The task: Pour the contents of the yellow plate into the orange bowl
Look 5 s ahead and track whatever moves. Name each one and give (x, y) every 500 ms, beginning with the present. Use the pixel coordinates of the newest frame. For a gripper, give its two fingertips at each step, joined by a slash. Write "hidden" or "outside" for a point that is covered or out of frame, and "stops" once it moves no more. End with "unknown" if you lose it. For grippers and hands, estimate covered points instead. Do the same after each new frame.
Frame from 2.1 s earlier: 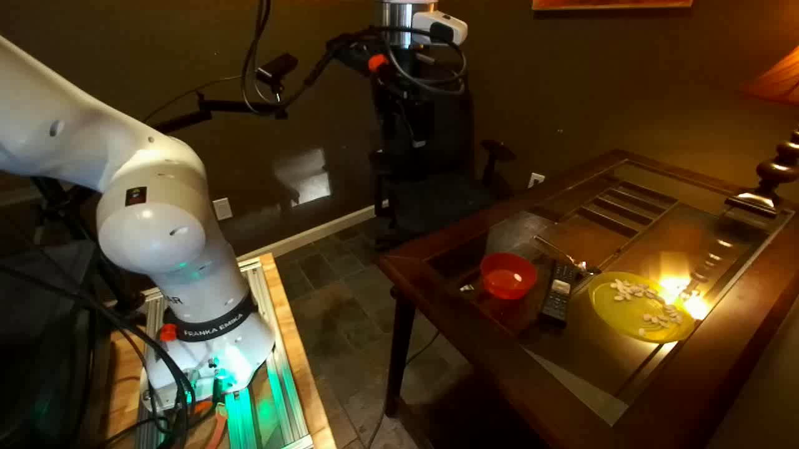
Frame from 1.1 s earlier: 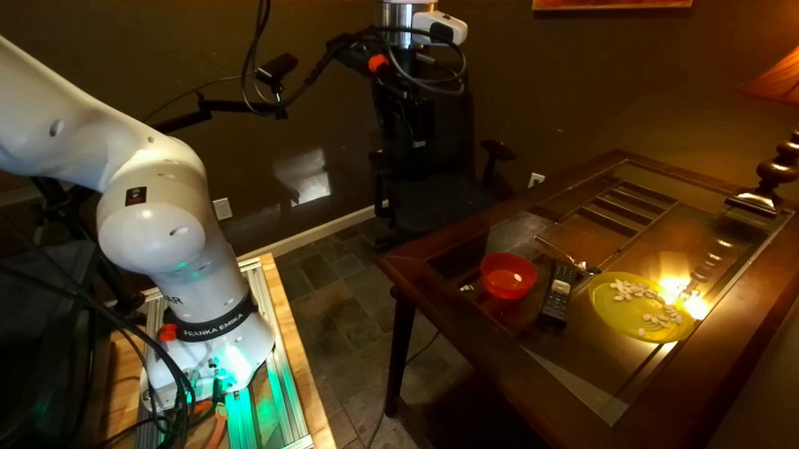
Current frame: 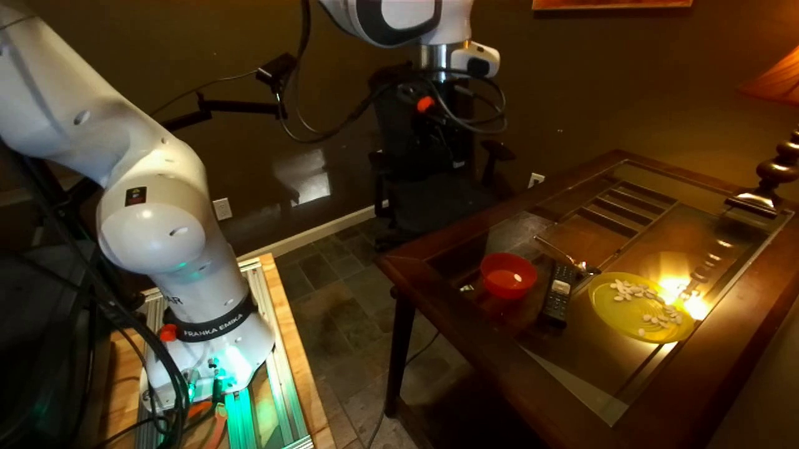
gripper: (456, 176)/(429, 159) (513, 213)/(477, 198) (574, 251)/(533, 233) (604, 266)/(560, 247) (604, 272)/(561, 253) (611, 283)/(567, 268) (618, 286)/(579, 274) (613, 290)/(585, 282) (601, 292)/(587, 288) (600, 293)/(583, 288) (594, 288)/(591, 287)

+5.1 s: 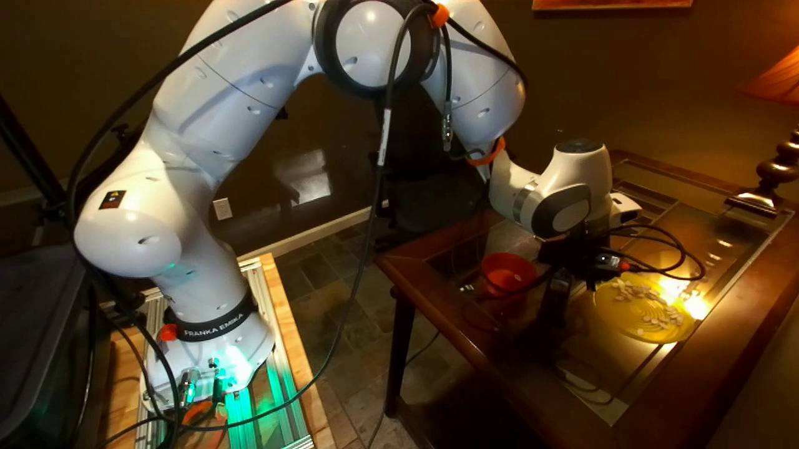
yellow plate: (644, 308) (653, 312) (670, 301) (638, 274) (575, 253) (512, 231) (505, 235) (492, 241) (482, 244) stops
pile of small white pieces: (648, 306) (657, 309) (677, 298) (646, 272) (586, 254) (526, 236) (519, 241) (507, 248) (497, 252) stops
gripper: (594, 288)/(592, 288) (602, 291)/(600, 291) (619, 279)/(617, 279) (587, 245)/(585, 244) (522, 216)/(520, 216) (477, 201)/(475, 200) (474, 204)/(473, 203) (462, 211)/(461, 211) (455, 216)/(453, 215) (456, 217)/(455, 216) (462, 216)/(460, 215)

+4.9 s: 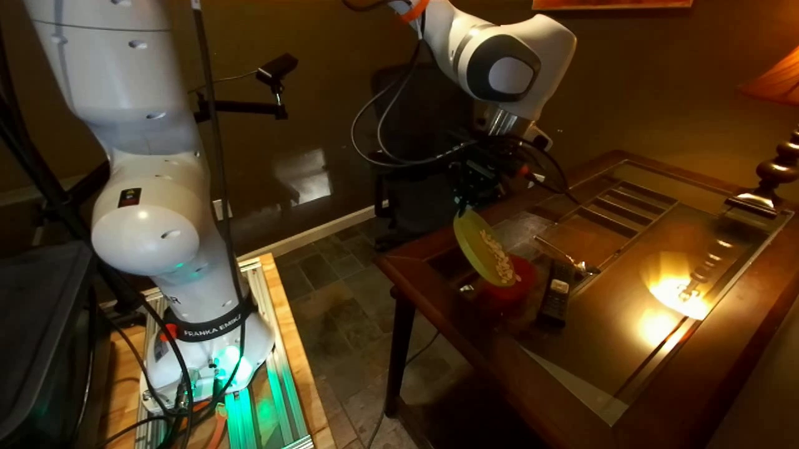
yellow plate: (484, 247) (482, 246) (488, 246) (494, 246) (491, 244) (491, 243) (494, 240) (497, 238) (500, 233) (504, 225) (505, 219)
pile of small white pieces: (499, 258) (496, 258) (500, 260) (505, 261) (503, 265) (504, 269) (504, 273) stops
gripper: (461, 216)/(459, 215) (460, 214)/(459, 212) (467, 212)/(466, 211) (475, 211)/(474, 210) (476, 209)/(474, 207) (482, 207)/(481, 205) (487, 202)/(487, 200) (495, 199)/(494, 198) (503, 197)/(502, 196) (513, 189)/(513, 188) (522, 186)/(522, 184)

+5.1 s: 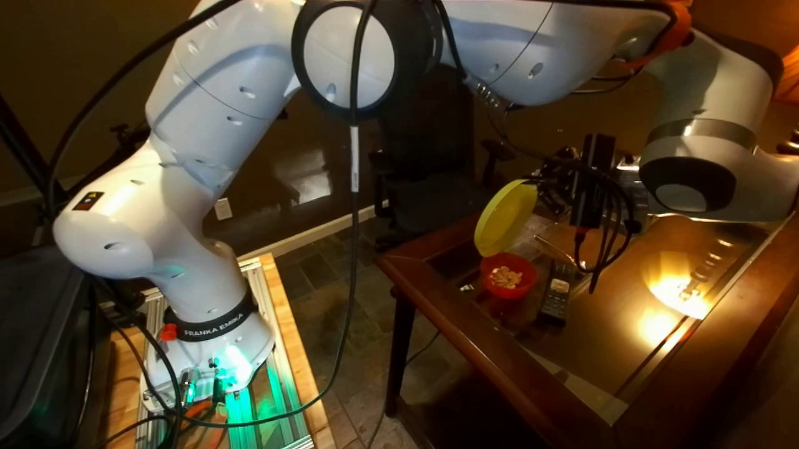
yellow plate: (506, 218) (510, 208) (515, 195) (496, 180) (460, 165) (424, 149) (439, 155) (480, 170) (525, 186) (568, 181) (575, 185)
gripper: (523, 185)/(523, 183) (531, 178)/(531, 176) (546, 159)/(547, 157) (512, 137)/(512, 135) (455, 96)/(454, 94) (414, 115)/(413, 113) (426, 125)/(425, 124) (458, 147)/(457, 147) (496, 171)/(495, 171) (533, 172)/(532, 172) (560, 175)/(558, 175)

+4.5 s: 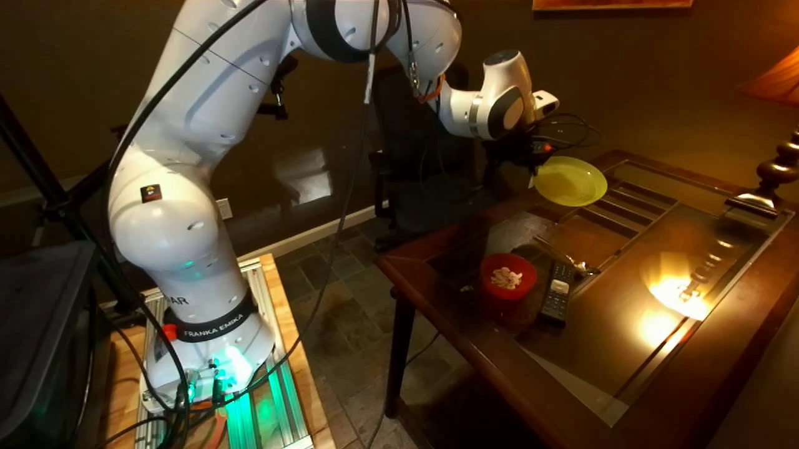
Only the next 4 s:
yellow plate: (571, 181) (576, 186) (581, 190) (568, 203) (555, 215) (557, 216) (556, 220) (559, 222) (562, 224)
gripper: (536, 172)/(534, 172) (560, 175)/(559, 175) (548, 184)/(547, 184) (529, 197)/(528, 197) (522, 205)/(521, 205) (524, 206)/(522, 206) (524, 210)/(523, 210) (528, 212)/(523, 212) (539, 206)/(517, 207)

